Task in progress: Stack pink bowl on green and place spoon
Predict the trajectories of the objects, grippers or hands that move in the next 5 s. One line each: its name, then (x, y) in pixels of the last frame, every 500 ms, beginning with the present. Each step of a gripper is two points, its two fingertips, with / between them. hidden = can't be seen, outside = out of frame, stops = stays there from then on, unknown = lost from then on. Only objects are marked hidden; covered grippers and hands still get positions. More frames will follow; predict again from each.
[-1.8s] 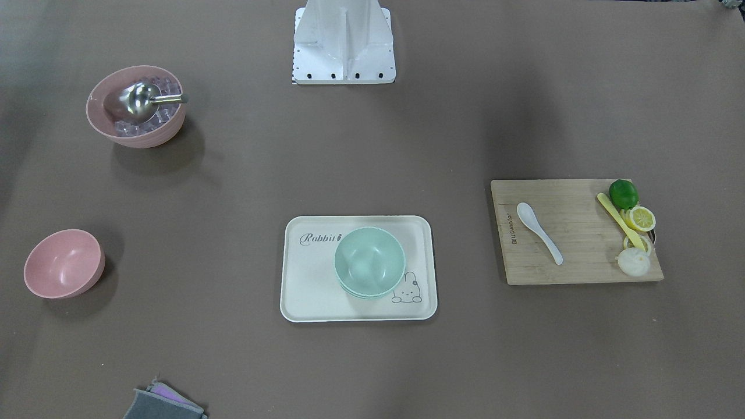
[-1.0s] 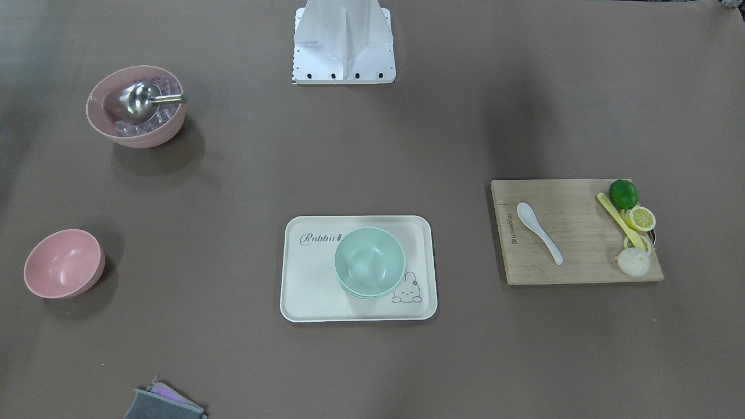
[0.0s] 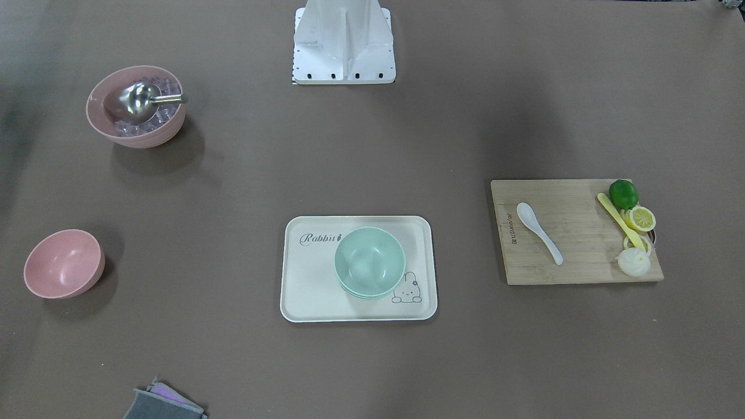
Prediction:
small pink bowl: (64, 264) (64, 264) (64, 264) (65, 264) (66, 264) (123, 265) (200, 266) (286, 258) (354, 247) (363, 250) (371, 253)
robot's right gripper: outside outside (23, 239)/outside (57, 257)/(15, 265) (51, 263)/(31, 266) (56, 268)/(54, 268) (139, 281)/(137, 281) (261, 271)/(260, 271) (332, 247)/(330, 247) (341, 250)/(339, 250) (337, 255)/(335, 255)

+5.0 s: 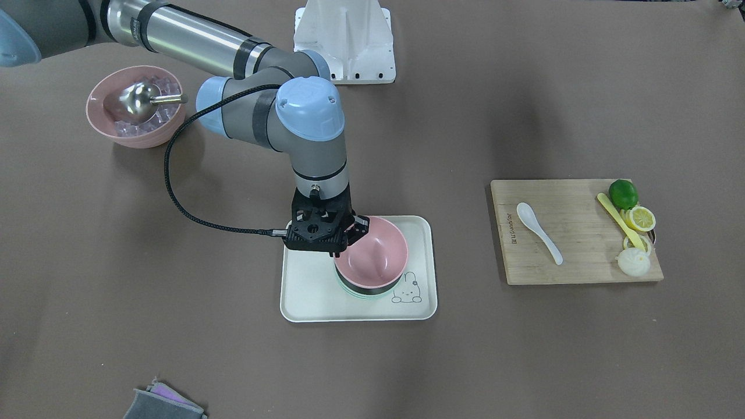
robot's left gripper: outside outside outside outside outside outside/(715, 172) (655, 228)/(612, 226) (583, 251)/(545, 253) (559, 251)/(540, 253) (555, 248)/(543, 250) (544, 246)/(542, 247)
robot's right gripper: (337, 255)/(335, 255) (335, 256)/(333, 256) (334, 258)/(330, 257) (347, 258)/(320, 257) (342, 260)/(293, 260) (259, 268)/(208, 274) (134, 273)/(78, 284) (8, 253)/outside outside outside outside

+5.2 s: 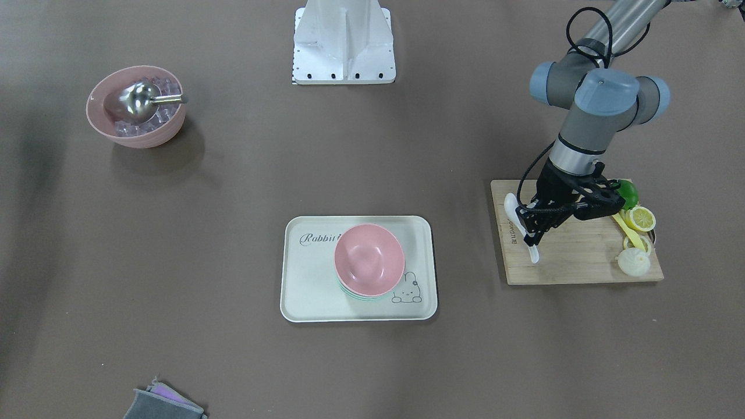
white spoon: (520, 225) (476, 241) (431, 257) (386, 273) stops
robot's left gripper: (529, 246)/(526, 247) (463, 283)/(461, 284) (395, 286)/(393, 287) (395, 278)/(386, 284) (427, 231)/(395, 243) (502, 174)/(456, 177) (653, 178)/(598, 170) outside outside outside outside

